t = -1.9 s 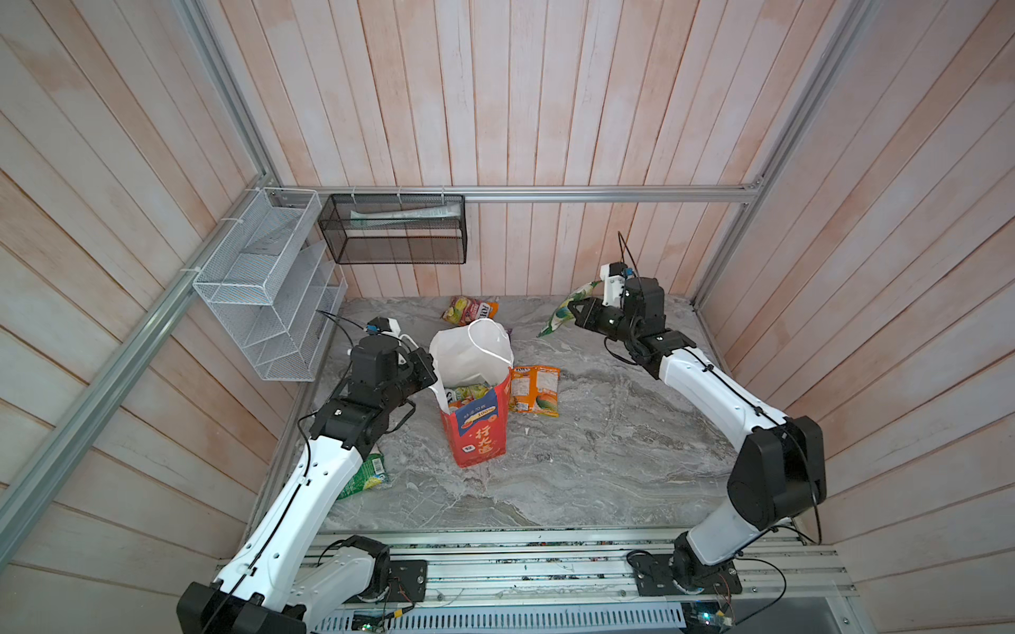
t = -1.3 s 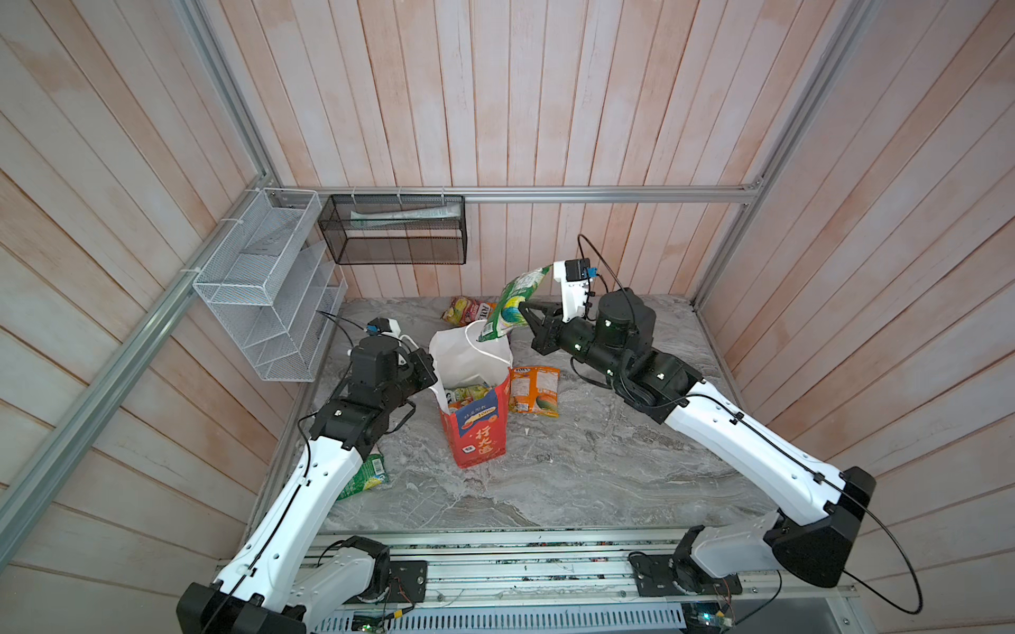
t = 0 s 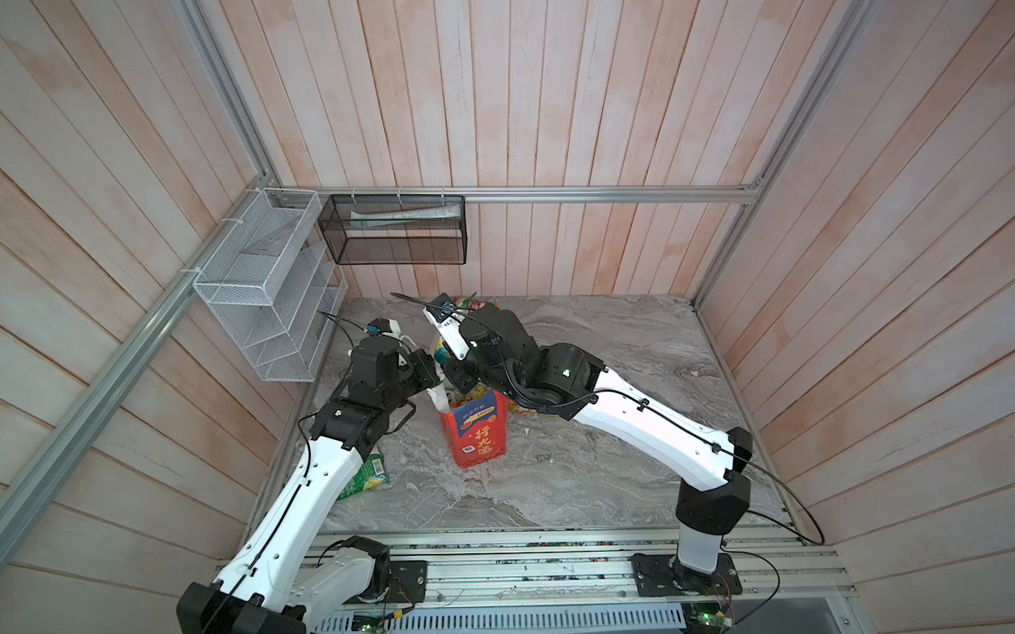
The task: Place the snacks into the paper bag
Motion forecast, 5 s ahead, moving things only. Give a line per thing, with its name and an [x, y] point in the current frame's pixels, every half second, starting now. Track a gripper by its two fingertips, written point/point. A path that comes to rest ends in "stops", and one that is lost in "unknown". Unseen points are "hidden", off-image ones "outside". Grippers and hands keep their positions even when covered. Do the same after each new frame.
green and yellow snack packet: [450, 366] [452, 371] [462, 376] [472, 381] stops
orange snack packet: [533, 390] hidden hidden hidden [533, 390] [533, 390] [533, 390] [533, 390] [534, 387] [540, 382] [544, 372]
robot's right gripper: [444, 345]/[445, 344] [461, 341]/[461, 340] [477, 334]/[478, 333] [465, 345]/[475, 336] [467, 342]/[499, 318] [558, 350]/[594, 347] [551, 374]/[583, 378] [523, 390]/[555, 387] [525, 391]/[547, 387] [533, 387]/[538, 386] [547, 375]/[552, 375]

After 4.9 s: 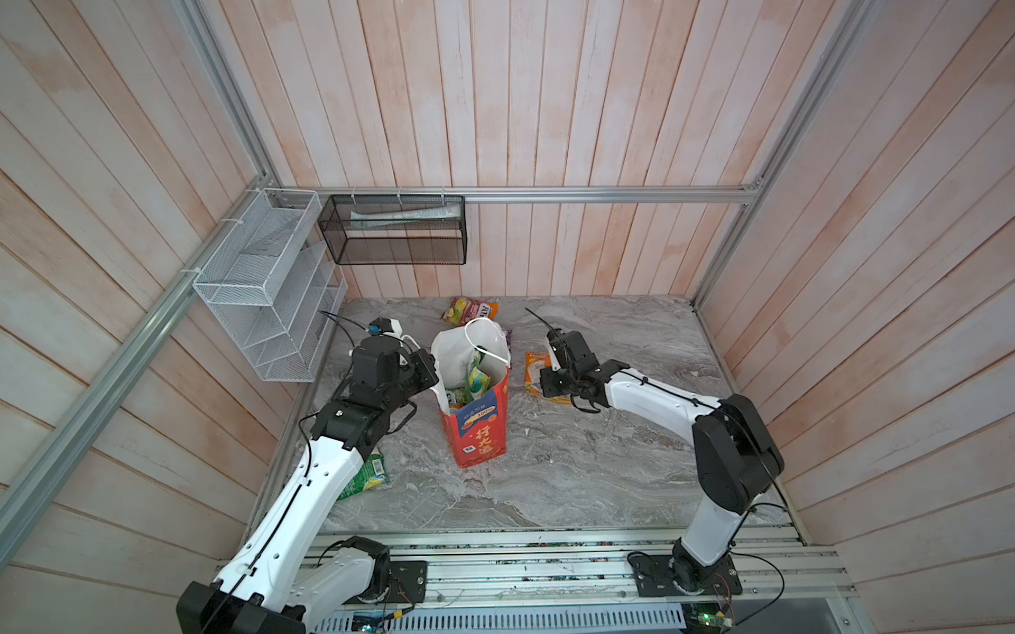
red paper bag: [473, 393] [473, 393] [473, 393] [473, 393] [473, 393] [473, 393] [473, 393] [473, 393] [474, 394] [536, 391] [561, 389]
green and yellow snack packet: [474, 382] [474, 382] [474, 382] [474, 382] [474, 382] [474, 382] hidden hidden [479, 385] hidden [580, 377]
orange snack packet: [547, 377] [526, 339] [473, 342] [461, 345] [456, 351] [458, 377] [460, 395] [460, 398] [461, 392] [531, 381] [555, 382]
robot's left gripper: [433, 359]/[434, 358] [433, 359]/[434, 358] [433, 359]/[434, 358] [434, 358]/[435, 358] [434, 358]/[435, 358] [434, 358]/[435, 358] [434, 358]/[435, 358] [434, 358]/[435, 358] [440, 358]/[440, 358] [506, 348]/[507, 347] [528, 347]/[539, 342]
robot's right gripper: [543, 380]/[548, 379] [552, 339]/[557, 338] [480, 352]/[485, 348] [463, 359]/[469, 355] [466, 351]/[471, 348] [459, 354]/[479, 340] [464, 325]/[503, 310] [458, 352]/[493, 335] [487, 339]/[488, 339] [554, 324]/[555, 324] [595, 338]/[595, 338]

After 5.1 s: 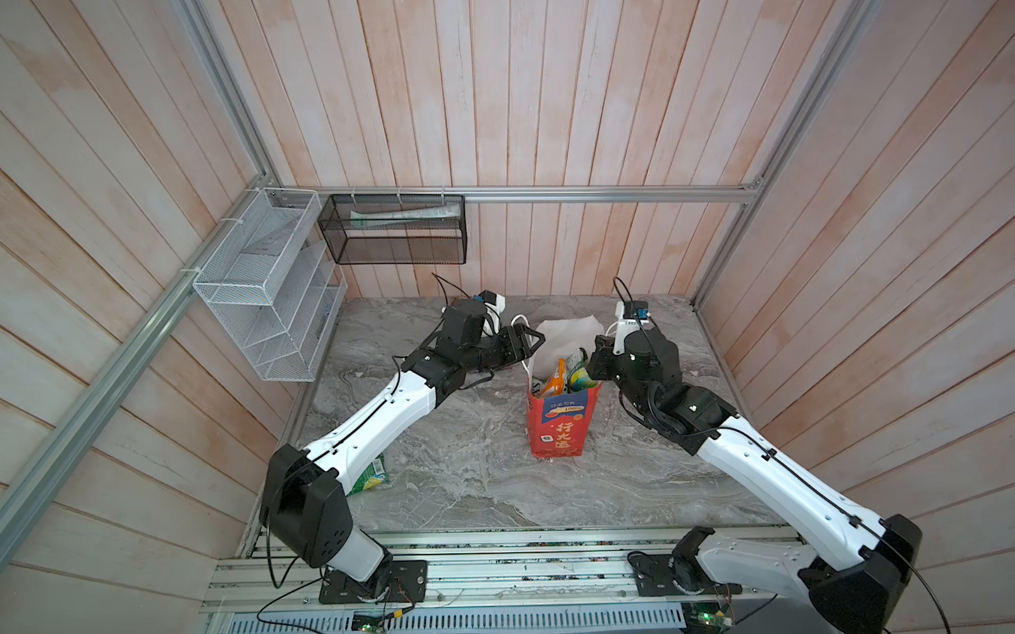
green snack packet: [362, 474] [362, 474] hidden [362, 474] [362, 474] [362, 474] hidden hidden hidden [471, 385] [504, 356]
robot's left gripper: [524, 347]/[544, 338] [464, 336]/[500, 325] [375, 429]/[413, 403] [353, 495]/[380, 457] [346, 498]/[369, 458] [354, 492]/[374, 459] [363, 483]/[373, 465] [381, 460]/[382, 459] [418, 424]/[418, 424] [458, 401]/[459, 401] [500, 354]/[501, 354]

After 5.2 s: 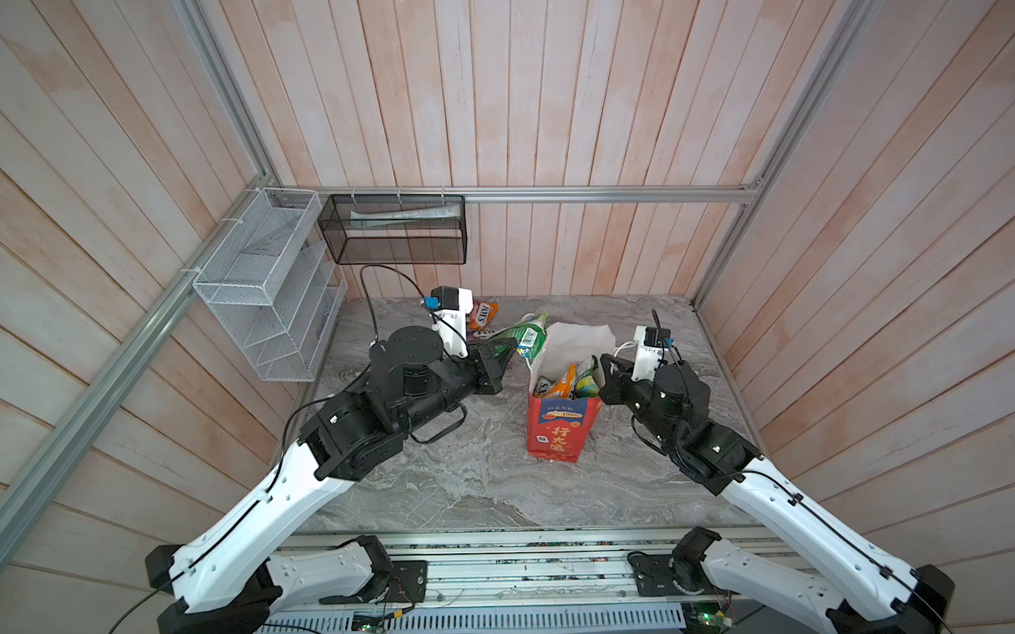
green snack packet: [520, 341] [593, 353] [593, 347] [582, 350] [573, 371] [564, 382] stops
robot's left gripper: [515, 343]/[516, 343] [590, 350]/[591, 350] [598, 341]/[600, 341] [581, 344]/[582, 344] [579, 359]/[580, 359] [571, 354]/[596, 351] [523, 333]/[561, 331] [424, 339]/[455, 320] [443, 370]/[468, 351] [460, 366]/[485, 350] [465, 363]/[487, 350]

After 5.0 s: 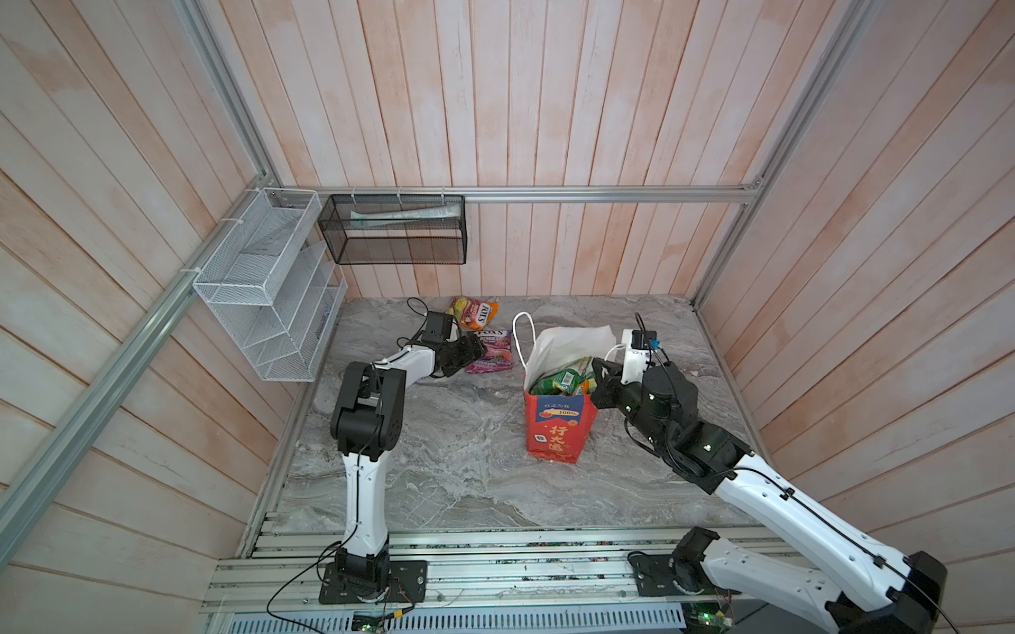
purple candy packet: [489, 350] [492, 350] [494, 350] [496, 352] [495, 350] [490, 333] [490, 328] [509, 331] [540, 341] [569, 360] [571, 363]
robot's left gripper: [465, 363]/[487, 350] [471, 364]/[488, 354] [477, 363]/[483, 359] [484, 366]/[486, 364] [484, 343]/[486, 341] [476, 322]/[478, 321] [472, 315]/[475, 314] [476, 314]/[479, 313] [514, 323]/[516, 323] [561, 343]/[563, 343] [554, 345]/[557, 344]

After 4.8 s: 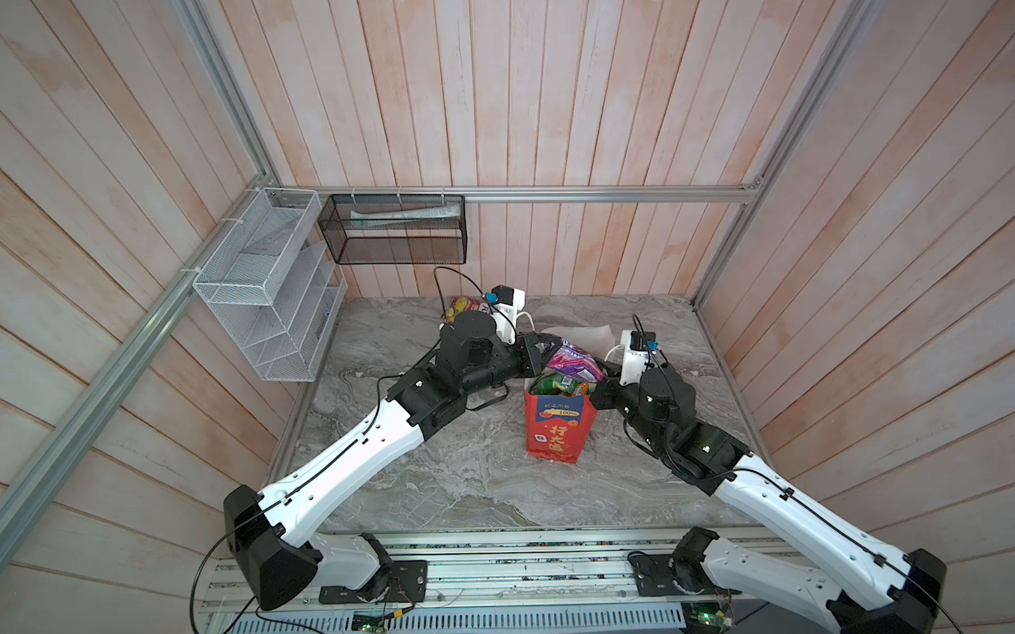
red paper bag: [565, 393] [565, 393] [564, 393] [563, 392] [560, 394] [560, 395] [560, 395] [560, 395] [560, 395] [565, 404] [573, 419]
purple candy packet: [573, 363] [568, 363] [567, 361] [563, 356] [571, 359] [560, 372] [551, 375] [549, 374] [549, 374] [559, 386] [575, 406]
robot's left gripper: [558, 343]/[561, 342] [553, 343]/[555, 343] [550, 341]/[553, 340] [545, 339]/[548, 338] [557, 340]/[560, 340] [569, 347]/[586, 348] [565, 334]/[587, 338] [528, 335]/[574, 341] [489, 323]/[534, 319] [495, 329]/[513, 325] [560, 345]/[561, 345]

